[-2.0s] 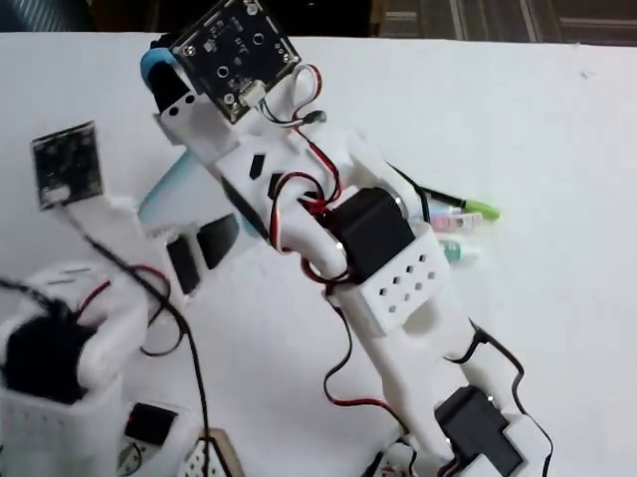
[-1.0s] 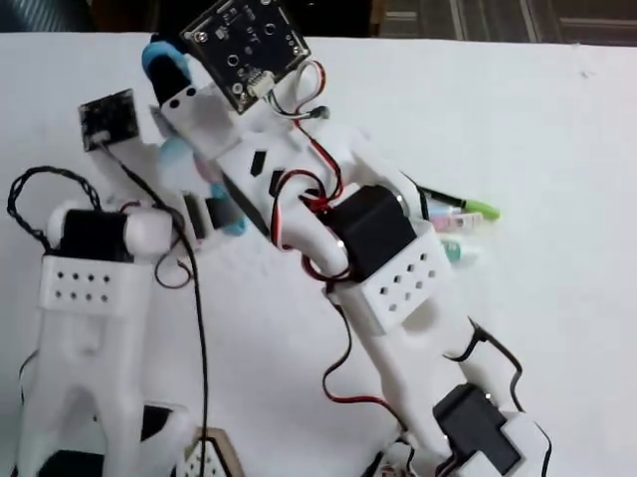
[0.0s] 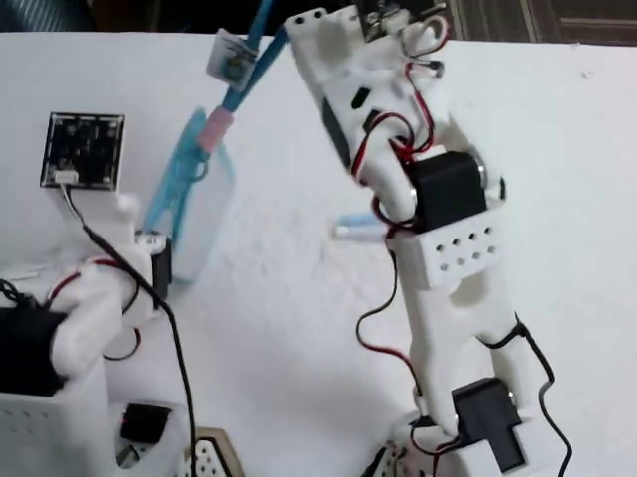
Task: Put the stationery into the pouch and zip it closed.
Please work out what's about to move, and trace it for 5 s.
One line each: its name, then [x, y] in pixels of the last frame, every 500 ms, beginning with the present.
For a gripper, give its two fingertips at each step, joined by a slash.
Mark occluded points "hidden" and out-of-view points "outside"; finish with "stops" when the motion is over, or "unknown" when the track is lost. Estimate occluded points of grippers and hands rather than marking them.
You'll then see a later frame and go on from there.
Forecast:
translucent blue zipper pouch: [187, 204] [186, 200] [184, 203] [184, 197] [184, 183] [186, 164] [188, 181] [186, 183] [186, 185] [185, 186] [185, 191]
light blue pen: [400, 215] [400, 215] [400, 215] [400, 215] hidden [400, 215] [400, 215] [394, 224] [383, 231] [381, 217] [372, 156]
cream white pen: [396, 235] [396, 235] [396, 235] [396, 235] hidden [396, 235] [396, 235] [394, 235] [386, 244] stops
small pink tube: hidden [453, 222] [453, 222] [453, 222] hidden hidden [453, 222] [462, 232] [464, 243] [464, 243] hidden
left gripper: [159, 241]/[151, 236] [138, 239]/[128, 237] [133, 243]/[123, 241] [137, 233]/[128, 230] [151, 204]/[143, 199] [159, 169]/[151, 164] [156, 187]/[148, 182] [153, 196]/[145, 191] stops
right gripper: [284, 4]/[297, 0] [367, 1]/[380, 0] [406, 7]/[418, 2] [395, 95]/[438, 81] [410, 263]/[438, 238] [393, 243]/[410, 207] [366, 231]/[383, 194] [359, 216]/[377, 184] [359, 190]/[377, 171] [356, 201]/[371, 205] [353, 135]/[369, 136]

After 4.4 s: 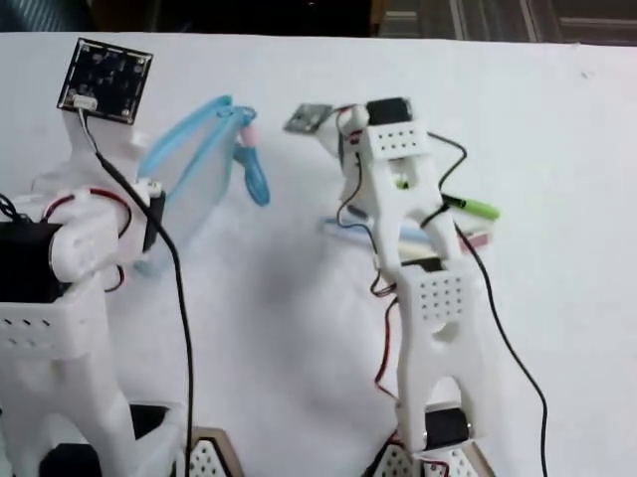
translucent blue zipper pouch: [185, 185] [185, 190] [185, 195] [185, 199] stops
light blue pen: [383, 230] [374, 168] [364, 107] [344, 60] [280, 74] [217, 87] hidden hidden hidden hidden hidden
right gripper: [356, 215]/[371, 219] [353, 148]/[369, 149] [351, 81]/[368, 80] [335, 30]/[353, 27] [270, 41]/[289, 39] [205, 52]/[225, 51] [220, 51]/[255, 49] [255, 49]/[309, 44] [287, 100]/[336, 87] [312, 187]/[341, 163] [337, 232]/[345, 214]

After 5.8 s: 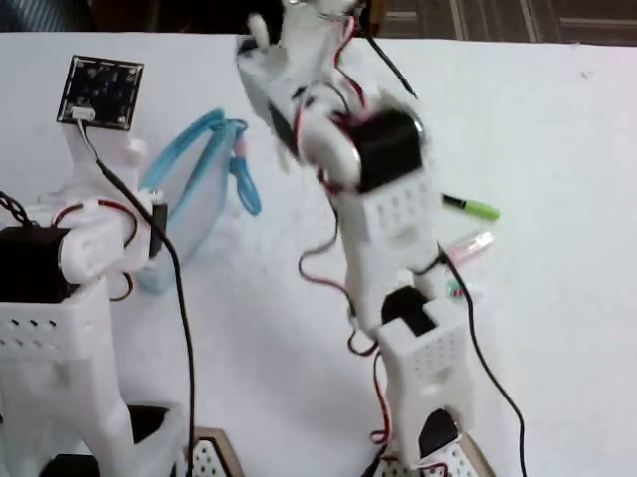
cream white pen: [271, 92] [226, 98] [191, 102] hidden hidden hidden hidden hidden hidden hidden hidden
green and black marker: [441, 197] [441, 197] [441, 197] [441, 197] [441, 197] [441, 197] [439, 203] [421, 176] [392, 125] [363, 75] [392, 170]
right gripper: [244, 42]/[267, 40] [211, 34]/[236, 36] [189, 32]/[219, 37] [209, 54]/[258, 55] [300, 113]/[346, 97] [381, 181]/[411, 152] [392, 197]/[409, 176] [387, 156]/[400, 144] [369, 87]/[388, 78] [351, 18]/[376, 13] [387, 108]/[410, 108]

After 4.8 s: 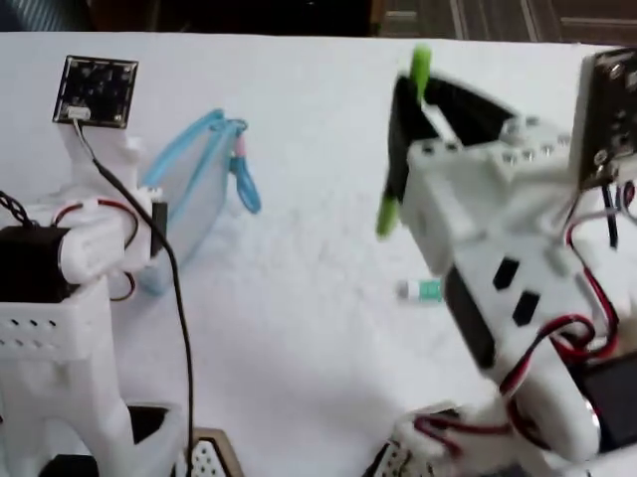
green and black marker: [403, 141] [376, 214] [336, 72] hidden hidden hidden hidden hidden hidden hidden hidden
right gripper: [403, 76]/[428, 77] [362, 156]/[384, 156] [362, 32]/[384, 38] [280, 73]/[312, 69] [198, 114]/[239, 100] [248, 50]/[326, 40] [418, 204]/[453, 174] [422, 281]/[448, 243] [416, 289]/[439, 254] [418, 295]/[436, 265] [426, 296]/[437, 274]

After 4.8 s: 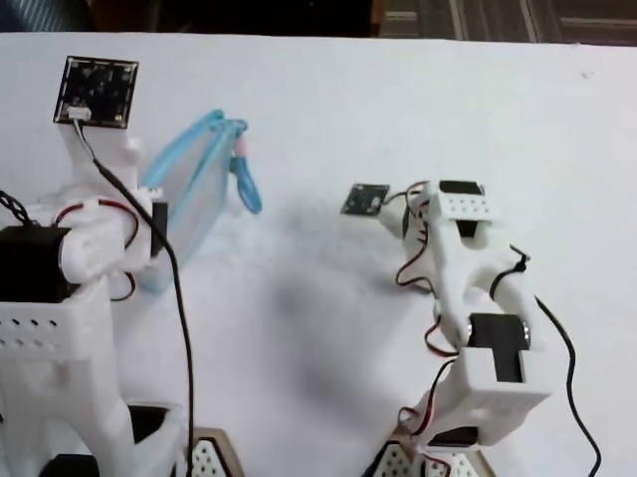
translucent blue zipper pouch: [183, 200] [183, 200] [183, 200] [183, 200] [183, 200] [183, 200] [187, 205] [191, 211] [186, 203] stops
green and white glue stick: hidden hidden hidden hidden [279, 117] [229, 105] hidden hidden hidden hidden hidden
right gripper: [426, 296]/[439, 271] [426, 296]/[435, 277] [429, 290]/[438, 272] [359, 262]/[372, 247] [281, 124]/[314, 119] [220, 70]/[256, 73] [191, 106]/[243, 102] [169, 157]/[243, 142] [281, 100]/[331, 87] [374, 195]/[411, 174] [447, 271]/[471, 245]

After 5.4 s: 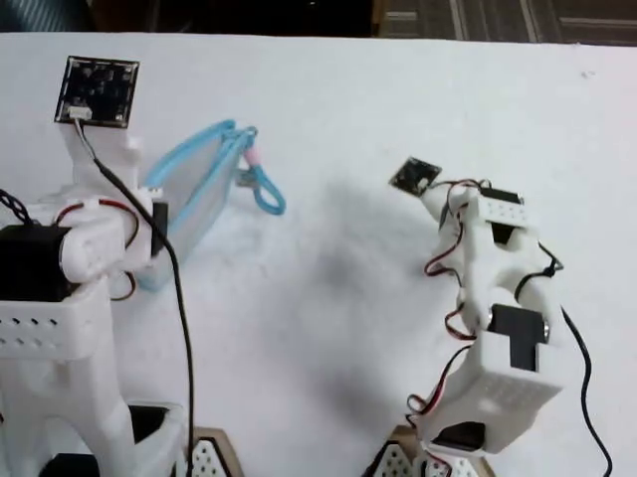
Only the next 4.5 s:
translucent blue zipper pouch: [186, 203] [186, 203] [186, 203] [186, 203] [186, 209] [186, 216] stops
small pink tube: hidden hidden hidden [290, 130] [251, 144] [202, 161] hidden hidden hidden hidden
left gripper: [154, 206]/[146, 201] [154, 206]/[146, 201] [154, 206]/[146, 201] [154, 206]/[146, 201] [153, 210]/[145, 205] [152, 216]/[144, 211] stops
right gripper: [446, 271]/[459, 250] [441, 236]/[454, 218] [364, 182]/[385, 172] [287, 127]/[316, 126] [231, 145]/[265, 135] [179, 181]/[217, 157] [201, 166]/[259, 133] [256, 199]/[297, 178] [258, 226]/[288, 210] [240, 219]/[267, 202]

